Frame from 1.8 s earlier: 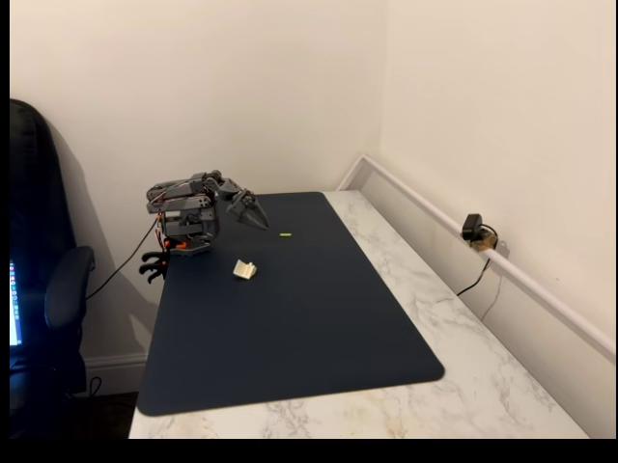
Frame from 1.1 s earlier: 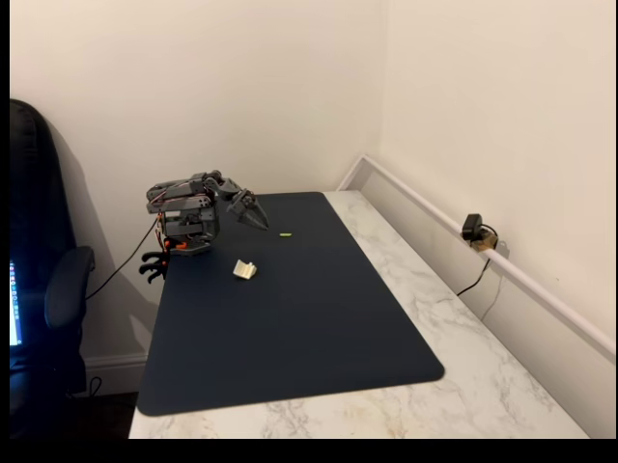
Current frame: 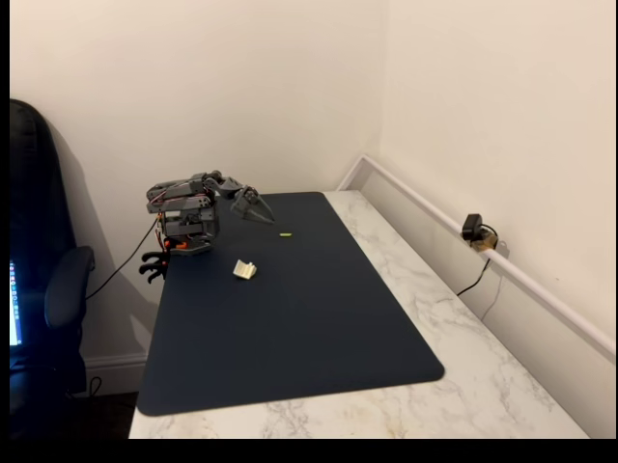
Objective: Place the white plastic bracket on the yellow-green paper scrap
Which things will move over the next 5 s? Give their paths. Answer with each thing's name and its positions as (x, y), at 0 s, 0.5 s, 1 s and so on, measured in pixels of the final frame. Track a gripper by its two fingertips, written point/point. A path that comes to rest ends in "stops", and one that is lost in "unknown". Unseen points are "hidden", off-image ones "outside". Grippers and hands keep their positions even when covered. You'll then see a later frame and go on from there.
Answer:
grey robot gripper: (272, 224)/(274, 222) (272, 213)/(275, 211) (272, 202)/(276, 200) (273, 204)/(281, 203) (275, 207)/(289, 205) (272, 213)/(290, 211) (256, 227)/(274, 226) (237, 244)/(266, 241) (229, 260)/(261, 255) (230, 266)/(262, 259) (230, 271)/(263, 264)

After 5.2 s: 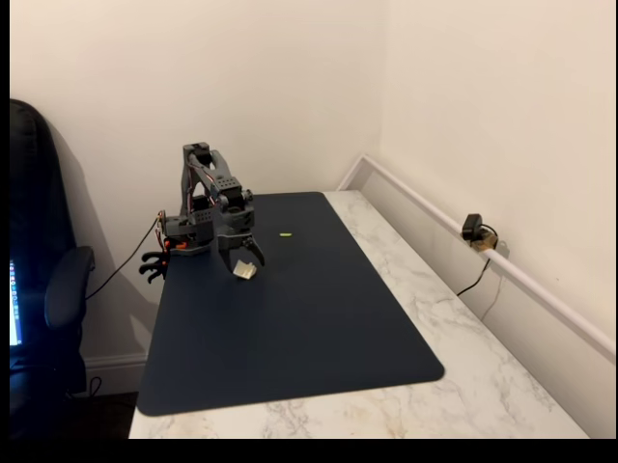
white plastic bracket: (245, 270) (245, 270) (249, 258) (253, 246) (283, 225) (296, 216) (287, 222) (285, 223) (287, 229) stops
grey robot gripper: (231, 273)/(264, 266) (232, 276)/(261, 271) (239, 264)/(261, 260) (245, 253)/(262, 250) (277, 232)/(289, 226) (293, 223)/(300, 216) (284, 228)/(290, 222) (281, 228)/(287, 222) (280, 231)/(289, 224) (279, 229)/(288, 223) (277, 220)/(283, 217)

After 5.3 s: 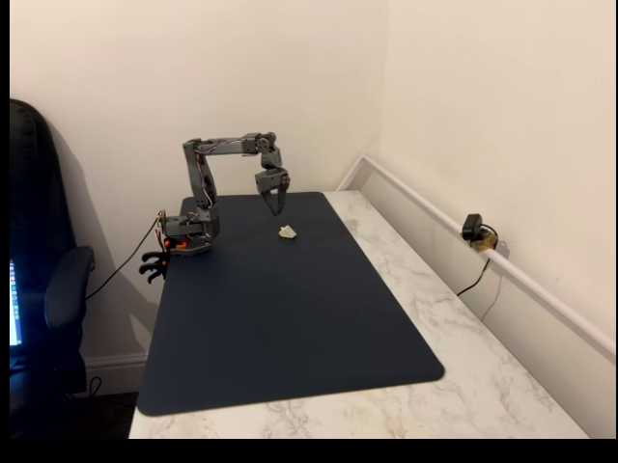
grey robot gripper: (276, 215)/(280, 213) (270, 216)/(273, 214) (267, 223)/(270, 221) (265, 230)/(267, 228) stops

